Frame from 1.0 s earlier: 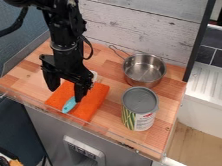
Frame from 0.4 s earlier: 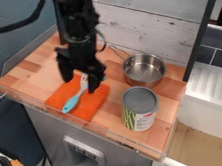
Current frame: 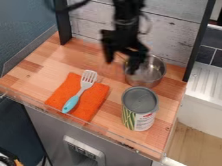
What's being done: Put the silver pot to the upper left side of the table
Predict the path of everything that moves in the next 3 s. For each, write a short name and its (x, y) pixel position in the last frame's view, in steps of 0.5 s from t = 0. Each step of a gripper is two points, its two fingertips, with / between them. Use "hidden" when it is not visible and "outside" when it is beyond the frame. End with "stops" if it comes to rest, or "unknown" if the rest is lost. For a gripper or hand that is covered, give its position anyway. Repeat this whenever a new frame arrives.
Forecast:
silver pot: (143, 69) (143, 69) (143, 69) (141, 68) (120, 61) (84, 52) (63, 53)
black robot gripper: (109, 62)/(131, 74) (141, 72)/(162, 82) (153, 80)/(167, 87) (155, 78)/(160, 82) (137, 66)/(142, 70) (101, 55)/(106, 58) (80, 56)/(85, 58)

